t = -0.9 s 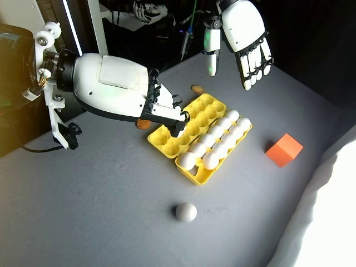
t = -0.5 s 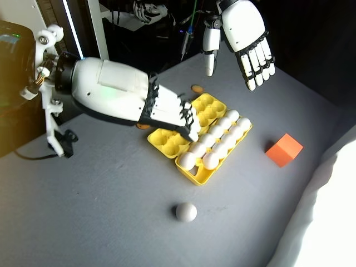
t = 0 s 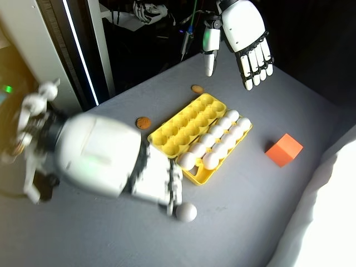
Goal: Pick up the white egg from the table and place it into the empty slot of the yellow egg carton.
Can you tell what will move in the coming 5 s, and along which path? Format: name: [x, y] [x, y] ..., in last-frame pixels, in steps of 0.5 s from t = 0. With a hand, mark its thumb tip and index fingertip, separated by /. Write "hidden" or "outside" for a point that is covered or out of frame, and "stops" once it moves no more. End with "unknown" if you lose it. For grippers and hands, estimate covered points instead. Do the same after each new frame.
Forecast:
left robot hand: [149, 175]/[179, 182] [171, 186]/[204, 195] [194, 197]/[229, 207] [189, 207]/[222, 214] [182, 205]/[210, 210] [182, 205]/[204, 210] [181, 206]/[201, 209] [187, 196]/[205, 198] [197, 172]/[217, 174] [201, 160]/[220, 161] [196, 160]/[214, 159]

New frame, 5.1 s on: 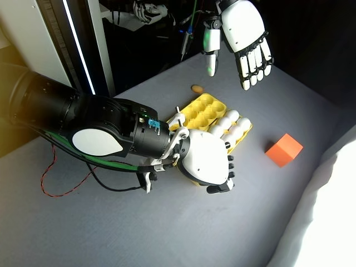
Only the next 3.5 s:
left robot hand: [195, 160]/[212, 158] [193, 160]/[216, 156] [193, 160]/[217, 156] [191, 160]/[217, 156] [190, 161]/[219, 157] [188, 163]/[223, 162] [175, 169]/[212, 176] [151, 167]/[181, 171]

